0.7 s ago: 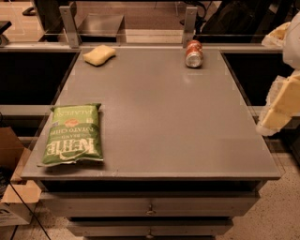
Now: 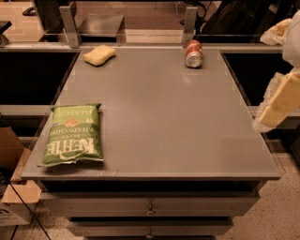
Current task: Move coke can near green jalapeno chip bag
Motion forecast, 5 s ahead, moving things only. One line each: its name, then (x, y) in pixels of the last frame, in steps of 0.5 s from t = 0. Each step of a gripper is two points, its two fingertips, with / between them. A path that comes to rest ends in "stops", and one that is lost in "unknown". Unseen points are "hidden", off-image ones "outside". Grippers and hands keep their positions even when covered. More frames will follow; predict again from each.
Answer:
robot gripper: (256, 127)/(262, 39) (246, 109)/(260, 30) (237, 91)/(257, 20) (227, 79)/(254, 16) (210, 74)/(244, 23) (194, 71)/(229, 34) (184, 68)/(217, 41) (179, 64)/(209, 42) (174, 62)/(203, 43) (172, 62)/(200, 44) (174, 61)/(199, 45)

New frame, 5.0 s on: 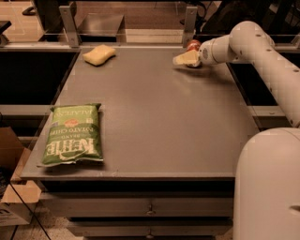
red coke can: (194, 53) (188, 51) (183, 49) (178, 45) (174, 47) (170, 51) (156, 67) (139, 86) (125, 103) (115, 112) (114, 117)
robot gripper: (174, 61)/(199, 45) (178, 59)/(195, 45) (181, 56)/(190, 45) (178, 53)/(186, 41) (175, 54)/(183, 42) (171, 59)/(179, 46) (160, 75)/(166, 61) (145, 95)/(152, 79) (133, 112)/(139, 95) (123, 122)/(129, 103) (120, 131)/(127, 104)

